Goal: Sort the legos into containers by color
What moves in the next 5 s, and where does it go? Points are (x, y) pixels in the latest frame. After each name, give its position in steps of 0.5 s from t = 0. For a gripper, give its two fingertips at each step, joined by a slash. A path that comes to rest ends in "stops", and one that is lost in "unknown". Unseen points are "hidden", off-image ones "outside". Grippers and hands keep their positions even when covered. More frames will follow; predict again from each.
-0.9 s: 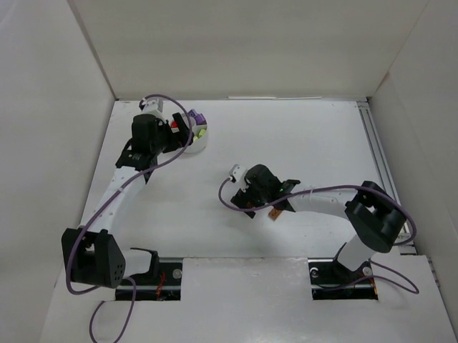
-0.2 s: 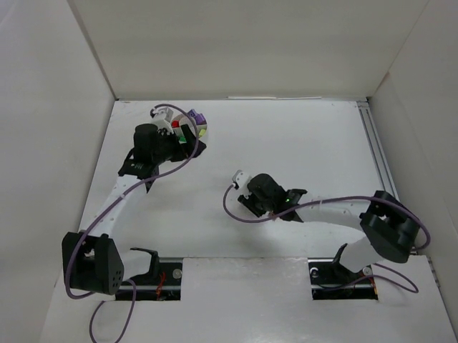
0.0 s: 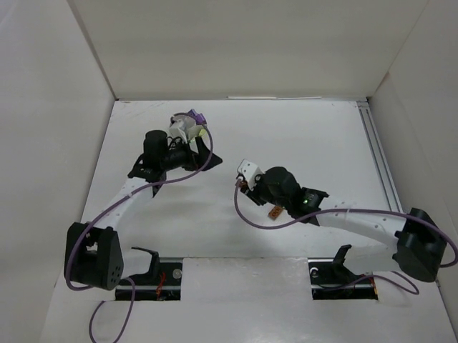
small orange-brown lego brick: (240, 184) hidden hidden hidden (199, 119) hidden hidden hidden hidden hidden hidden
robot's left gripper: (206, 158)/(222, 160) (234, 171)/(241, 174) (241, 172)/(242, 172) (228, 143)/(230, 143) (189, 124)/(192, 123) (179, 121)/(182, 120) (182, 122)/(185, 121) (174, 124)/(193, 120) (188, 127)/(211, 123) (194, 129)/(216, 126) (190, 134)/(214, 131)
robot's right gripper: (244, 190)/(249, 182) (241, 181)/(245, 173) (240, 177)/(245, 169) (239, 177)/(255, 155) (286, 161)/(308, 150) (290, 166)/(312, 156) (291, 166)/(313, 156) (285, 180)/(307, 172) (278, 215)/(300, 212) (260, 211)/(280, 206) (259, 210)/(277, 203)

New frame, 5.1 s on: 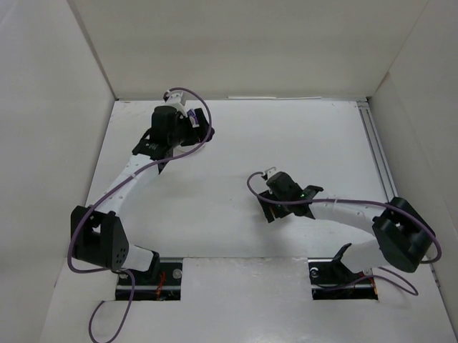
flat orange-brown lego plate: hidden hidden (266, 189) (263, 178) hidden hidden (243, 146) (185, 113) (186, 122) stops
robot's left gripper: (191, 133)/(214, 130) (200, 137)/(221, 136) (222, 157)/(237, 161) (255, 175)/(263, 182) (259, 175)/(264, 179) (261, 174)/(262, 175) (235, 138)/(237, 138) (180, 110)/(182, 109) (180, 118)/(182, 117) (174, 118)/(190, 115) (143, 147)/(166, 132)
robot's right gripper: (266, 215)/(282, 207) (268, 212)/(274, 207) (267, 196)/(272, 189) (261, 181)/(265, 173) (260, 182)/(264, 173) (260, 181)/(265, 171) (259, 183)/(275, 160) (282, 177)/(301, 160) (285, 178)/(304, 162) (285, 178)/(304, 162) (310, 161)/(335, 157)

